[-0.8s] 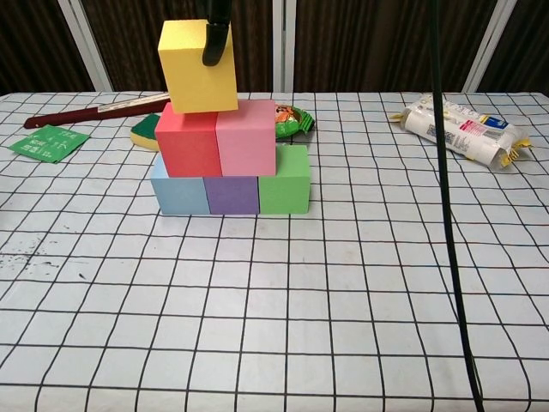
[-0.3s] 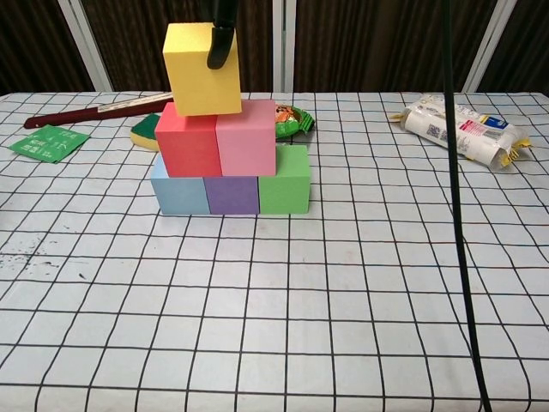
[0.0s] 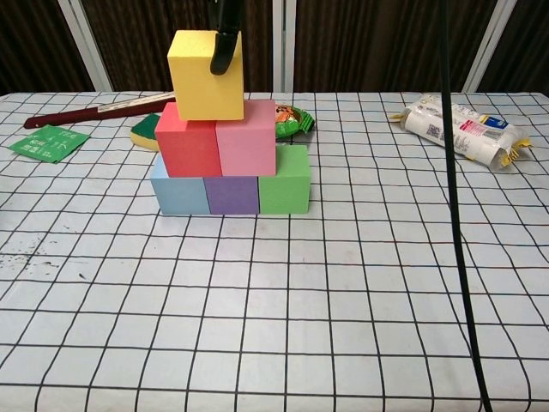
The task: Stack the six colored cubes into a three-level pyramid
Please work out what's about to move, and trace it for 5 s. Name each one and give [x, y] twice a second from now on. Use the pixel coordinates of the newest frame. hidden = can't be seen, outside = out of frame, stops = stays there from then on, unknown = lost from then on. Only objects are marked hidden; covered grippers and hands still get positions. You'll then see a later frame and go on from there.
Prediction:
yellow cube: [208, 74] [202, 76] [205, 74] [200, 78] [199, 82] stops
robot's right hand: [221, 45] [213, 45] [214, 43] [208, 48] [207, 52] [204, 52] [205, 54] [204, 58] [201, 61] [199, 56] outside

